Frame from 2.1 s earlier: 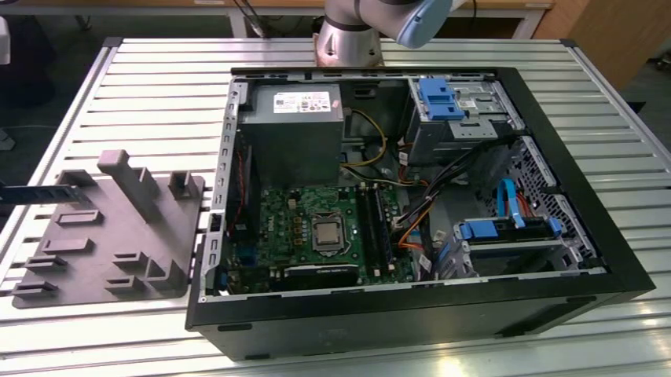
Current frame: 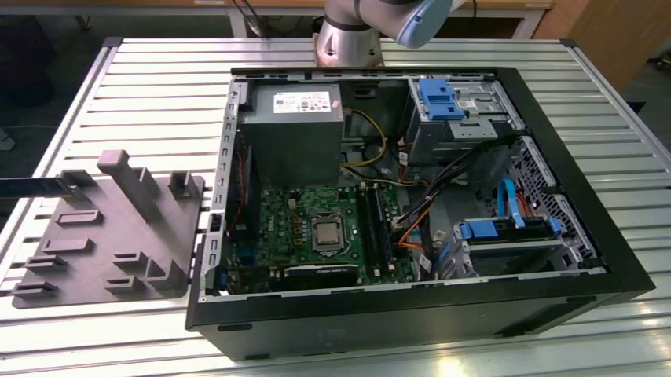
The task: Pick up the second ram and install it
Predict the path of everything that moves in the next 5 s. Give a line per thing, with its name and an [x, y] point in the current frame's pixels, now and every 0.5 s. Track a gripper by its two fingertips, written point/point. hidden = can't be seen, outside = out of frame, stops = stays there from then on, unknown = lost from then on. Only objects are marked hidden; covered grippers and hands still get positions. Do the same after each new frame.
blue RAM stick: [17, 188] [15, 186] [14, 184] [13, 182] [11, 181] [10, 179] [10, 178] [9, 176] [9, 173] [8, 170] [7, 167]

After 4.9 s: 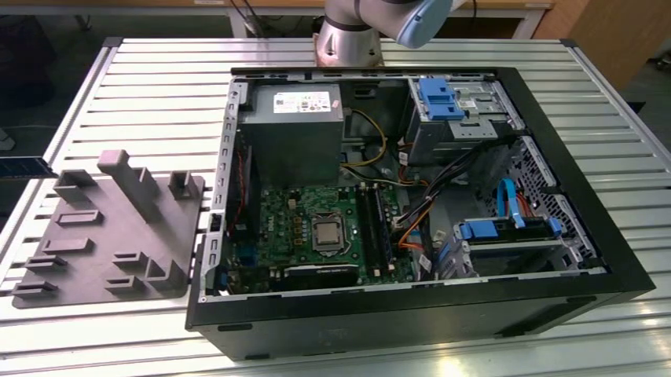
blue RAM stick: [7, 168] [7, 164] [6, 160] [6, 156] [6, 151] [5, 147] [5, 143] [5, 139] [4, 135] [4, 131] [3, 128]

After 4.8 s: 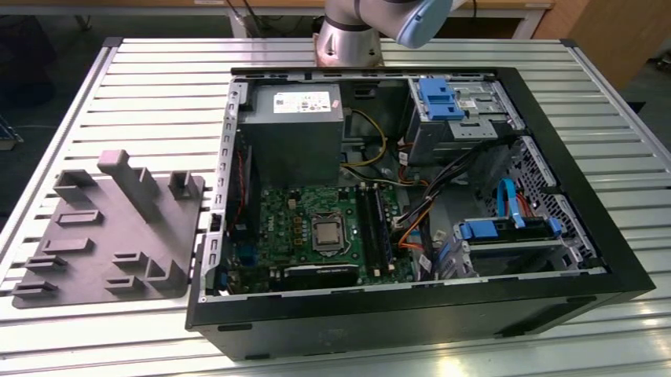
blue RAM stick: [3, 129] [2, 126] [2, 123] [2, 121] [1, 120] [1, 118] [2, 115] stops

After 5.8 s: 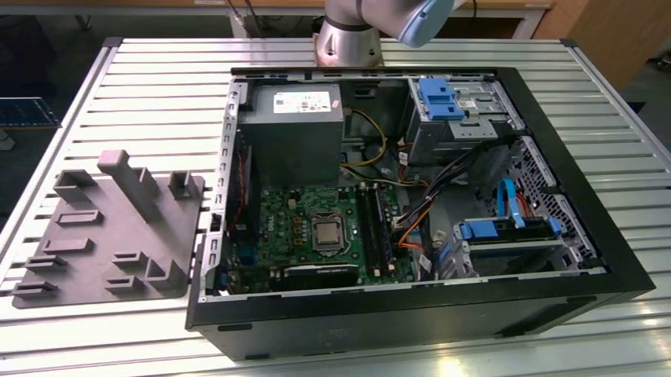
blue RAM stick: [4, 112] [5, 112] [6, 112] [7, 112] [9, 112] [12, 112] [15, 112] [19, 112] [24, 112] [28, 112] [33, 112]
gripper: outside outside outside outside outside outside outside outside outside [3, 113]/[1, 115] [12, 113]/[11, 114]

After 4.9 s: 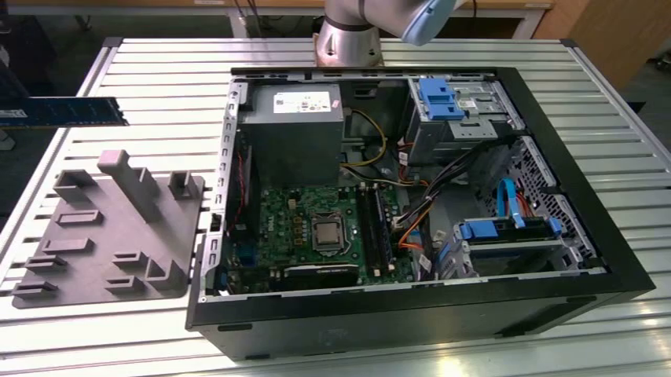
blue RAM stick: [31, 112] [41, 112] [51, 112] [60, 111] [68, 111] [75, 111] [82, 111] [91, 111] [101, 111] [111, 111] [123, 111]
gripper: [10, 113]/[9, 114] [21, 113]/[19, 114] [33, 112]/[31, 114] [43, 112]/[42, 114] [51, 112]/[50, 113] [57, 112]/[56, 113] [65, 111]/[64, 113] [75, 111]/[74, 113] [85, 111]/[84, 112] [94, 111]/[93, 112] [106, 112]/[106, 113]

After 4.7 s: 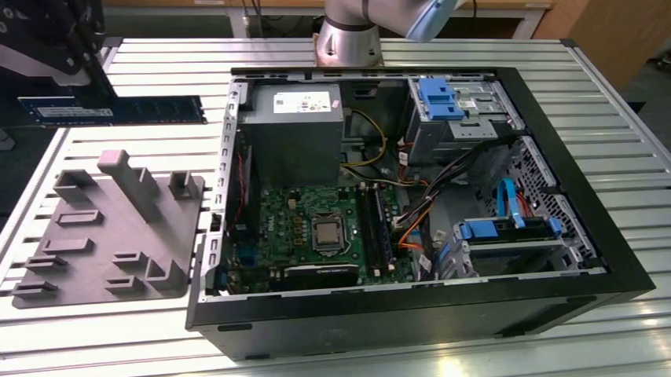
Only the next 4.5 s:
blue RAM stick: [115, 111] [128, 112] [140, 112] [153, 113] [167, 114] [180, 114] [191, 115] [203, 116] [215, 118] [223, 119]
gripper: [99, 111]/[98, 113] [111, 112]/[111, 114] [124, 113]/[123, 115] [137, 114]/[136, 115] [152, 114]/[151, 116] [166, 114]/[165, 116] [178, 115]/[177, 116] [189, 116]/[189, 117] [199, 118]/[199, 119] [210, 119]/[210, 121]

